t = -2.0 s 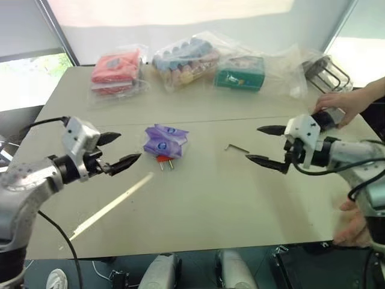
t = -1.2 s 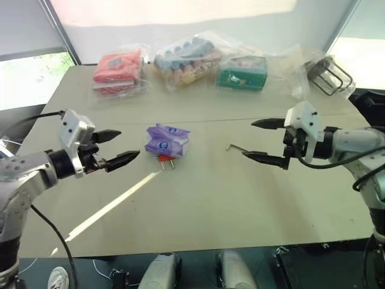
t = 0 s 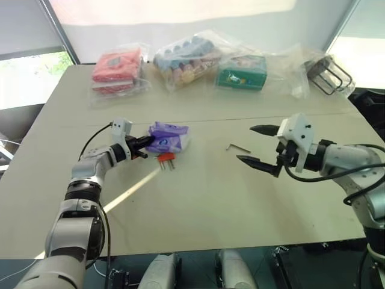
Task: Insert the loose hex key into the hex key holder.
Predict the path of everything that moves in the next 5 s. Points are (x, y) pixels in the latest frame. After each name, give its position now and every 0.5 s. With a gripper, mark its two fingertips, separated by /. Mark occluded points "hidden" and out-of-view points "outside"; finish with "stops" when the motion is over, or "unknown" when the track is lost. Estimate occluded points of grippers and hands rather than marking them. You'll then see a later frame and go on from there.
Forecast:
purple plastic packet: (168, 137) (84, 140) (34, 143) (32, 149) (21, 158) (17, 160) (14, 162) (15, 162) (16, 162) (22, 158) (16, 163)
orange hex key holder with keys: (165, 159) (168, 158) (170, 158) (167, 158) (161, 160) (158, 160) (156, 161) (151, 162) (148, 164) (169, 139) (177, 125)
L-shaped metal hex key: (238, 148) (241, 148) (243, 149) (243, 149) hidden hidden hidden (227, 146) (227, 146) hidden hidden
left gripper: (155, 138)/(149, 138) (85, 147)/(69, 141) (41, 149)/(16, 142) (64, 130)/(33, 129) (114, 129)/(78, 127) (119, 151)/(84, 147) (120, 151)/(84, 147) (115, 151)/(79, 148) (115, 151)/(79, 148) (125, 139)/(90, 135) (179, 118)/(163, 106)
right gripper: (236, 156)/(250, 128) (227, 156)/(238, 128) (222, 156)/(233, 128) (216, 152)/(228, 127) (195, 150)/(207, 128) (172, 162)/(180, 140) (164, 163)/(171, 140) (153, 171)/(159, 149) (151, 167)/(155, 156) (173, 142)/(175, 133) (185, 130)/(183, 117)

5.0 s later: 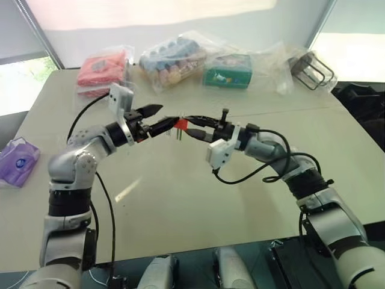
purple plastic packet: (16, 163) (17, 161) (17, 161) (17, 161) (18, 160) (22, 157) (22, 157) (22, 157) (22, 157) (20, 158) (17, 160)
orange hex key holder with keys: (177, 125) (170, 122) (176, 120) (180, 119) (183, 116) (182, 99) (177, 100) (179, 102) (185, 95) (188, 91) (189, 92)
L-shaped metal hex key: hidden hidden hidden hidden hidden (234, 147) (235, 147) (227, 137) (228, 25) (207, 47) (201, 56)
left gripper: (179, 118)/(163, 106) (185, 126)/(172, 112) (180, 120)/(173, 110) (181, 118)/(175, 113) (184, 115)/(178, 110) (183, 100)/(177, 97) (178, 100)/(172, 98) (180, 104)/(174, 101) (186, 94)/(180, 92) (189, 90)/(183, 88) (190, 91)/(184, 89)
right gripper: (185, 130)/(183, 117) (182, 128)/(179, 114) (186, 125)/(184, 111) (189, 123)/(188, 109) (194, 137)/(196, 106) (223, 152)/(231, 133) (223, 148)/(227, 143) (220, 130)/(224, 128) (230, 13)/(233, 11) (208, 35)/(211, 33) (201, 44)/(204, 42)

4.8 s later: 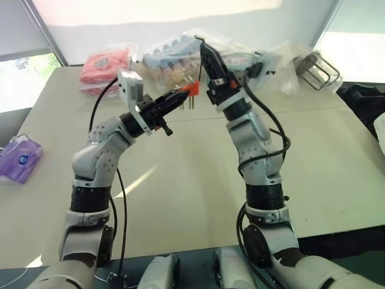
purple plastic packet: (17, 160) (17, 160) (17, 160) (17, 160) (17, 160) (17, 160) (17, 160) (17, 160) (20, 158) (24, 156) (27, 154)
orange hex key holder with keys: (189, 92) (190, 92) (190, 92) (191, 91) (192, 91) (192, 92) (191, 89) (193, 86) (217, 117) (231, 145) (230, 156)
L-shaped metal hex key: (201, 57) (201, 56) (201, 56) (200, 56) (201, 58) (200, 62) (200, 74) (202, 86) (225, 118) (238, 146) (237, 158)
left gripper: (190, 91)/(183, 89) (191, 92)/(184, 89) (191, 92)/(184, 89) (191, 91)/(185, 89) (192, 90)/(186, 88) (193, 90)/(186, 88) (192, 86)/(186, 84) (194, 84)/(188, 82) (218, 115)/(213, 113) (226, 137)/(218, 132) (215, 141)/(201, 130)
right gripper: (201, 44)/(204, 43) (201, 43)/(204, 42) (200, 44)/(203, 42) (200, 44)/(203, 42) (200, 44)/(203, 42) (199, 46)/(202, 44) (194, 50)/(202, 46) (209, 46)/(231, 42) (244, 72)/(273, 67) (255, 97)/(285, 89) (250, 107)/(278, 95)

